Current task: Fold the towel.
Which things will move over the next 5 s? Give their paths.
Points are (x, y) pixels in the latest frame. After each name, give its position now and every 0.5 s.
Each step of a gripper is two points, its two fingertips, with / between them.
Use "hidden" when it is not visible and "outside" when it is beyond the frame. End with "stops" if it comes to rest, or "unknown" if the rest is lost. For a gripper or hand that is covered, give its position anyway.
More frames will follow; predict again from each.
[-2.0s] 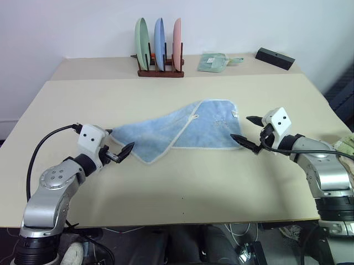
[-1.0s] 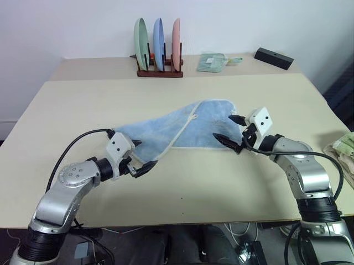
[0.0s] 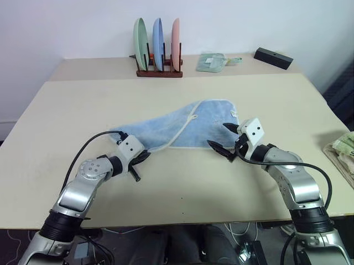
blue towel: (180, 129) (168, 144) (163, 141) (163, 142) (160, 110) (161, 86) (164, 121) (164, 130) (165, 139) stops
left gripper: (151, 152)/(148, 151) (120, 179)/(117, 177) (112, 169)/(109, 167) (113, 172)/(110, 169) (85, 84)/(83, 82) (88, 99)/(85, 97) (98, 130)/(95, 127) (101, 134)/(98, 131) (105, 137)/(101, 135) (104, 130)/(84, 123) (136, 133)/(115, 118)
right gripper: (207, 140)/(222, 124) (216, 128)/(231, 108) (222, 130)/(227, 108) (216, 119)/(216, 115) (231, 78)/(232, 74) (239, 77)/(240, 74) (233, 114)/(234, 111) (228, 116)/(228, 112) (222, 117)/(222, 114) (236, 115)/(249, 101) (239, 132)/(250, 121)

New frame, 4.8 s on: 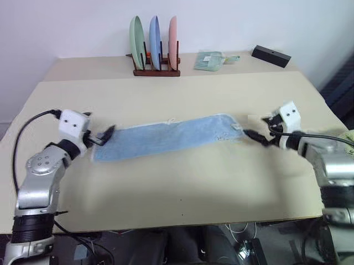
blue towel: (165, 139) (165, 139) (165, 139) (191, 139) (193, 141) (189, 142) (189, 142) (189, 142) (189, 142) (189, 142) (159, 141)
left gripper: (116, 125)/(92, 113) (167, 146)/(150, 126) (181, 152)/(165, 131) (174, 147)/(158, 128) (174, 146)/(158, 128) (170, 148)/(153, 131) (158, 153)/(138, 141) (151, 150)/(136, 147) (146, 145)/(138, 152) (139, 146)/(138, 154) (102, 133)/(104, 137)
right gripper: (242, 130)/(261, 119) (233, 135)/(234, 124) (232, 135)/(228, 128) (256, 129)/(255, 125) (226, 140)/(228, 136) (201, 151)/(210, 139) (209, 134)/(213, 129) (206, 129)/(211, 119) (198, 129)/(209, 111) (193, 130)/(205, 108) (196, 133)/(208, 112)

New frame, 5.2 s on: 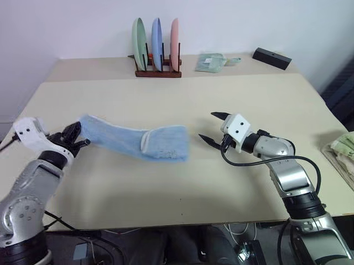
blue towel: (138, 140) (160, 142) (159, 144) (159, 144) (159, 144) (159, 146) (159, 146) (177, 140) (221, 123) (263, 134) (264, 135)
left gripper: (79, 122)/(81, 126) (181, 136)/(177, 134) (183, 144)/(178, 138) (169, 143)/(152, 128) (152, 139)/(140, 134) (150, 148)/(139, 141) (146, 150)/(135, 141) (152, 152)/(142, 142) (159, 152)/(148, 141) (179, 147)/(169, 135) (182, 150)/(173, 139)
right gripper: (199, 134)/(210, 113) (198, 136)/(210, 115) (201, 136)/(213, 118) (196, 133)/(203, 122) (168, 135)/(170, 132) (173, 144)/(180, 138) (176, 145)/(184, 136) (187, 145)/(186, 140) (236, 128)/(234, 123) (273, 149)/(272, 144) (296, 149)/(293, 134)

